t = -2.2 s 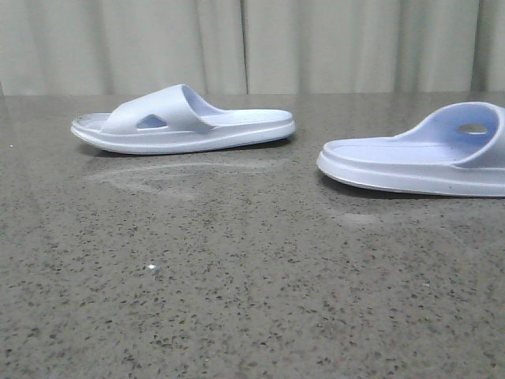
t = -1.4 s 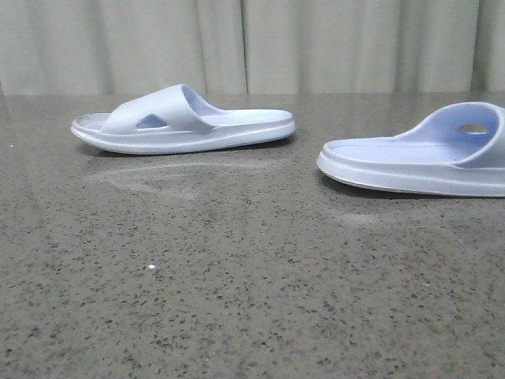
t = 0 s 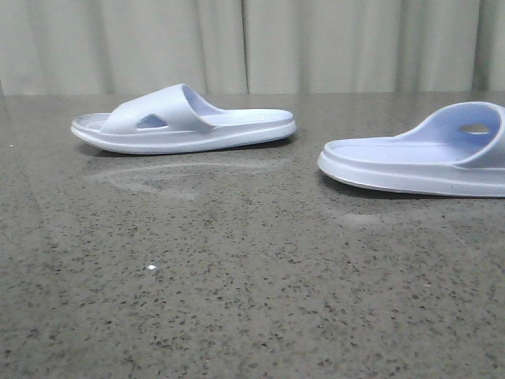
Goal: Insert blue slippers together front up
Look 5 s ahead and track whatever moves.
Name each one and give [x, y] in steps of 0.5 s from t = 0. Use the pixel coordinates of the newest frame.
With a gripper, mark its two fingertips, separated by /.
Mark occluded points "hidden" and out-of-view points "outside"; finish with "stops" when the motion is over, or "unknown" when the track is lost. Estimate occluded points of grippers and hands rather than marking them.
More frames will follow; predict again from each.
light blue slipper: [183, 125] [183, 125] [183, 125] [183, 125] [183, 125] [183, 125] [183, 125] [183, 125] [183, 125] [183, 125] [173, 117]
light blue slipper: [443, 156] [443, 156] [443, 156] [442, 155] [439, 155] [436, 155] [433, 154] [431, 153] stops
left gripper: outside outside outside outside outside outside outside [42, 92]/[18, 107] [74, 101]/[49, 119] [100, 115]/[78, 135] [91, 98]/[69, 111]

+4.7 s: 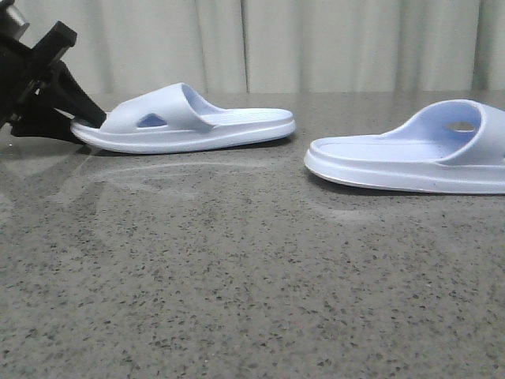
light blue slipper: [183, 125] [166, 111] [154, 85] [150, 52] [174, 9] [180, 7] [177, 44] [175, 81] [226, 111] [247, 126] [247, 125]
light blue slipper: [431, 153] [426, 150] [398, 73] [371, 11] [329, 0] [306, 6] [276, 37] [247, 69] [297, 82] [315, 87] [316, 87]
left gripper: [103, 120]/[84, 139] [82, 84]/[60, 92] [65, 47]/[39, 57] [54, 11]/[25, 21] outside outside outside [103, 23]/[81, 37] [77, 13]/[53, 62] outside outside
right gripper: outside outside outside outside outside outside outside [334, 64]/[349, 74] [403, 41]/[412, 59] [451, 31]/[458, 52] outside

